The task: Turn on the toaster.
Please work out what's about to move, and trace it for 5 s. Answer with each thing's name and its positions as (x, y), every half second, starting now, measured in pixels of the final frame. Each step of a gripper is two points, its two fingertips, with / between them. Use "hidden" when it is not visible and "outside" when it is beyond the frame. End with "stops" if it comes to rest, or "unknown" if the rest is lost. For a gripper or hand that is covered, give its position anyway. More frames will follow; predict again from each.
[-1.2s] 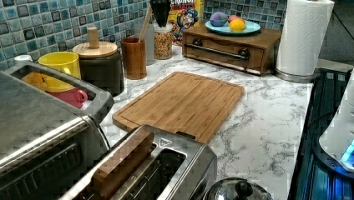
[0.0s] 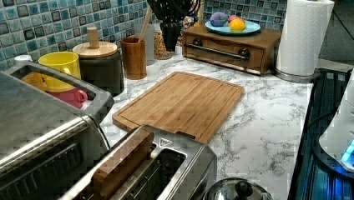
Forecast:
brown toy bread slice: (124, 166) (124, 166) (124, 166) (124, 166) (124, 170) (123, 173) (122, 178) (121, 185) stops
black robot gripper: (170, 51)/(172, 50) (164, 71)/(166, 70) (174, 88)/(175, 87) (178, 103)/(180, 101) (184, 122)/(186, 120) (189, 140)/(191, 138) (183, 149)/(185, 147) (179, 156)/(182, 154) stops

